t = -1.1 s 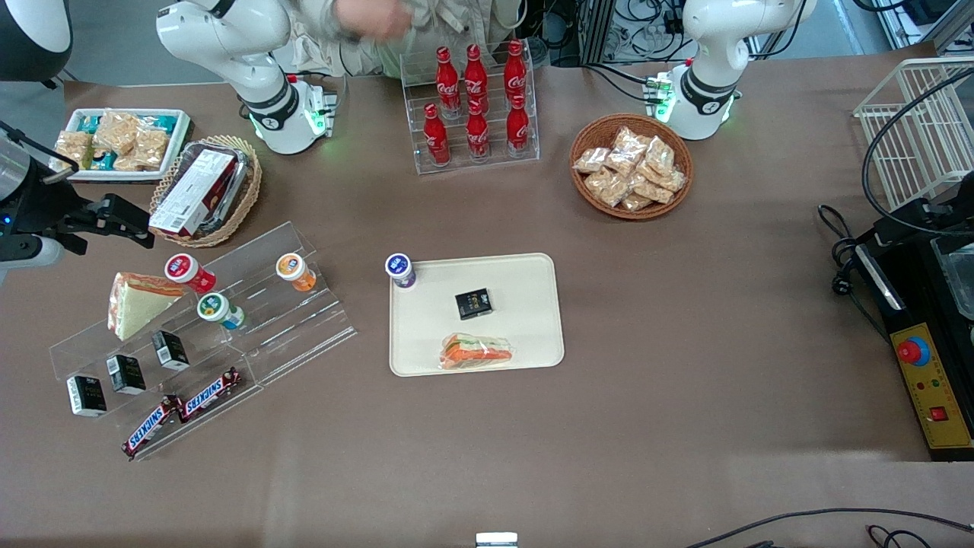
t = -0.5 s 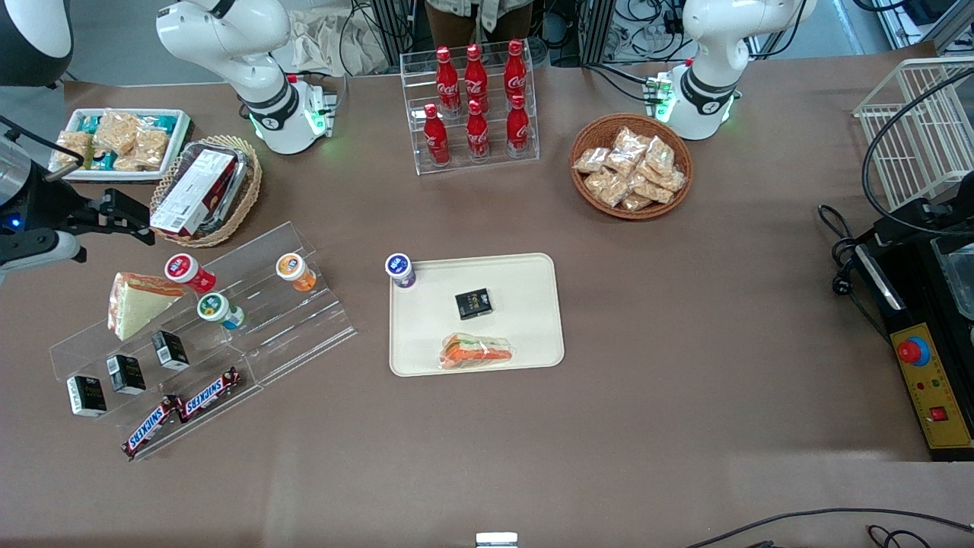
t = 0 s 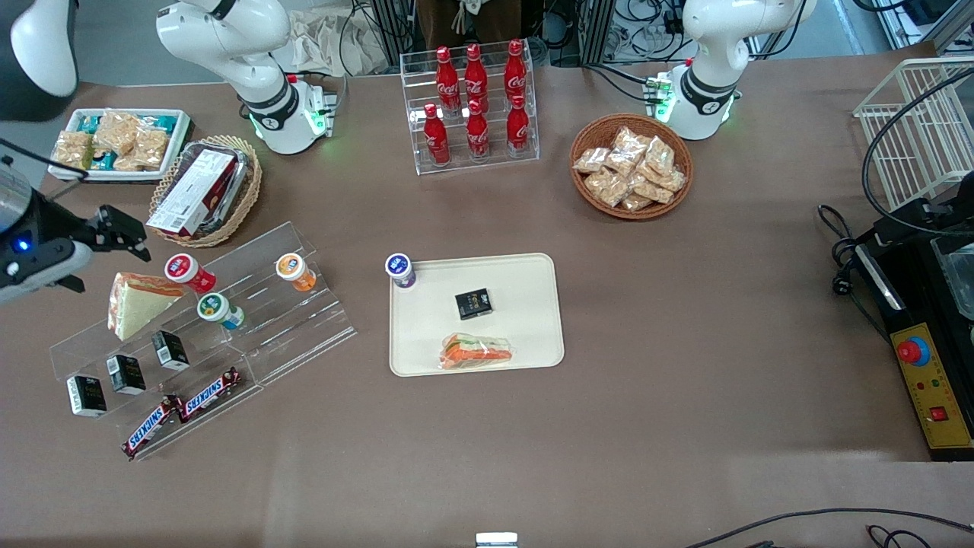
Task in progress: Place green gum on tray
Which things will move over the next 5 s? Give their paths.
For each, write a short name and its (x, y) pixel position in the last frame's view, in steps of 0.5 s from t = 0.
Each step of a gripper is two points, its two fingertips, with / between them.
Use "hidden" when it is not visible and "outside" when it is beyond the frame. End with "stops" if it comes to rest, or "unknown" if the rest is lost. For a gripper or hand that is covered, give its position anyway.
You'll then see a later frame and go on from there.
green-lidded gum bottle: (221, 311) (221, 311) (221, 311) (221, 311) (212, 306) (200, 301) (171, 273) (225, 226) (326, 227) (378, 259) (415, 283)
gripper: (87, 286)/(147, 258) (129, 313)/(178, 287) (169, 320)/(213, 296) (194, 313)/(235, 292) (203, 311)/(236, 294) (203, 311)/(229, 298) (148, 275)/(179, 258) (194, 222)/(228, 210) (326, 213)/(359, 210) (389, 260)/(418, 260) (405, 278)/(430, 280)

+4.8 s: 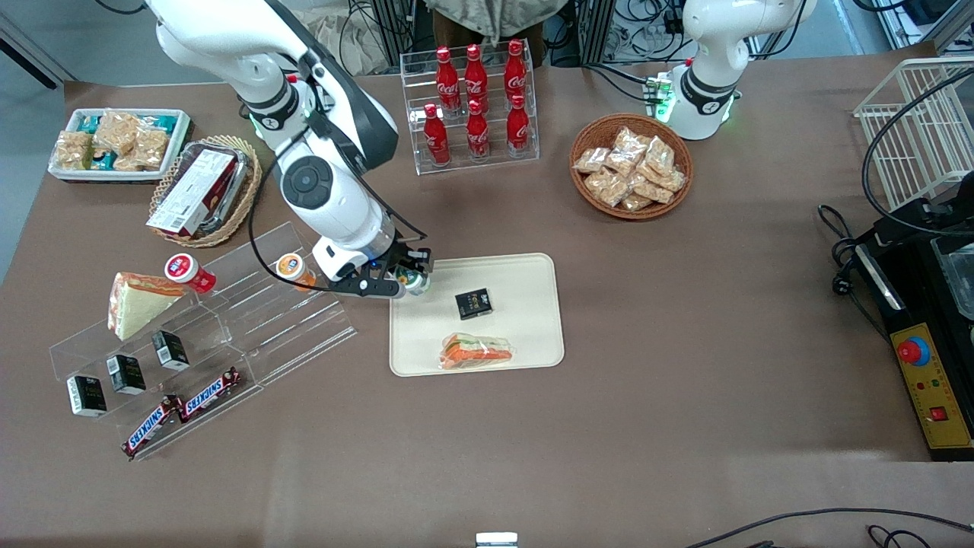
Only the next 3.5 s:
gripper: (401, 273)/(426, 275) (409, 285)/(433, 287) (406, 291)/(431, 291) (400, 291)/(436, 291) (399, 291)/(438, 291) (389, 288)/(433, 288) (347, 239)/(401, 240) (194, 248)/(257, 242)

